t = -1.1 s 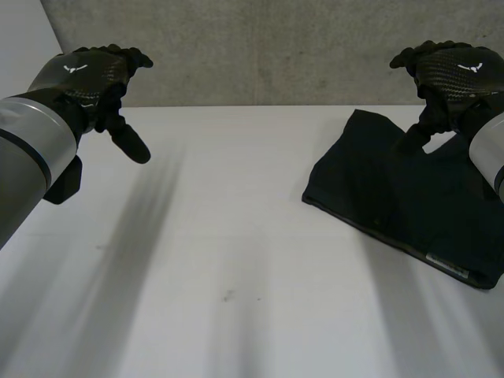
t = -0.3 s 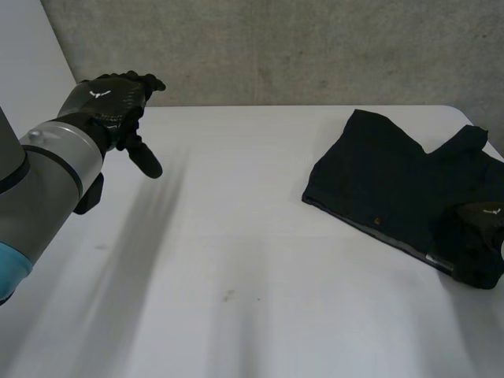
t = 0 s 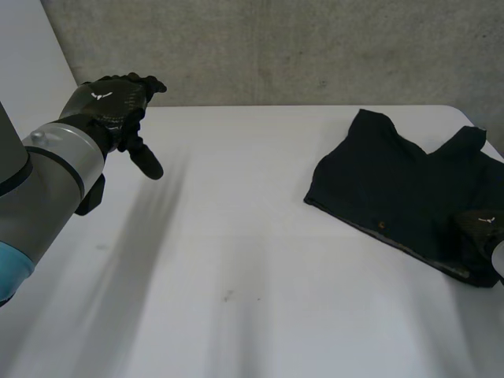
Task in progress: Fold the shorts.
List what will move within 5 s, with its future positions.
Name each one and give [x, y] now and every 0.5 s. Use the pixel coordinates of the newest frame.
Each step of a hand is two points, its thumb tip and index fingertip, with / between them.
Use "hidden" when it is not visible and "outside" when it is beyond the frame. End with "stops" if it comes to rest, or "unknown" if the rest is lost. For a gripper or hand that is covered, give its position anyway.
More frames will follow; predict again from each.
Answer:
dark shorts: [413, 197] [413, 197] [413, 197] [413, 197] [413, 196] [373, 181] [235, 148] [288, 187] [323, 217] [325, 214] [323, 203]
left hand: [157, 176]/[165, 90] [150, 160]/[155, 69] [118, 135]/[115, 42] [131, 151]/[130, 65] [141, 164]/[142, 83] [137, 158]/[138, 76] [123, 138]/[119, 47] [131, 148]/[132, 56] [173, 205]/[187, 129] [206, 258]/[228, 202] [223, 268]/[234, 217]
right hand: [458, 266]/[444, 241] [361, 200]/[339, 153] [315, 217]/[298, 156] [320, 209]/[310, 168] [322, 196]/[318, 174] [317, 175]/[310, 161] outside [390, 137]/[383, 107] [390, 223]/[377, 176] [374, 289]/[365, 259] [374, 253]/[366, 231]

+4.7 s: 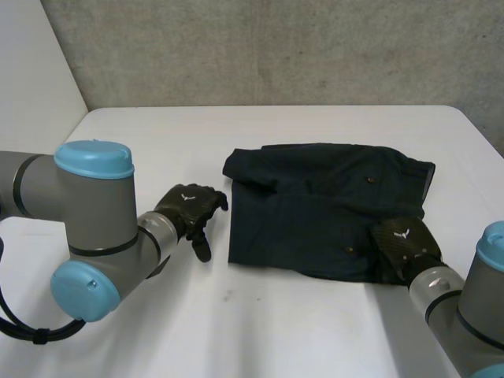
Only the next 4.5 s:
dark shorts: [327, 211] [320, 197] [315, 187] [285, 212] [255, 238] [255, 240] [258, 238] [258, 236] [267, 245] [286, 265]
left hand: [206, 259]/[226, 208] [235, 273]/[239, 224] [248, 250]/[228, 206] [214, 195]/[205, 166] [180, 141]/[181, 126] [166, 162]/[174, 112] [162, 222]/[173, 160] [161, 295]/[173, 245] [156, 352]/[171, 289] [150, 376]/[168, 276]
right hand: [380, 278]/[373, 258] [370, 236]/[361, 213] [378, 222]/[368, 201] [364, 181]/[356, 163] [350, 140]/[345, 126] [355, 186]/[338, 140] [364, 226]/[344, 174] [373, 249]/[357, 215] [387, 279]/[372, 254] [406, 312]/[387, 283]

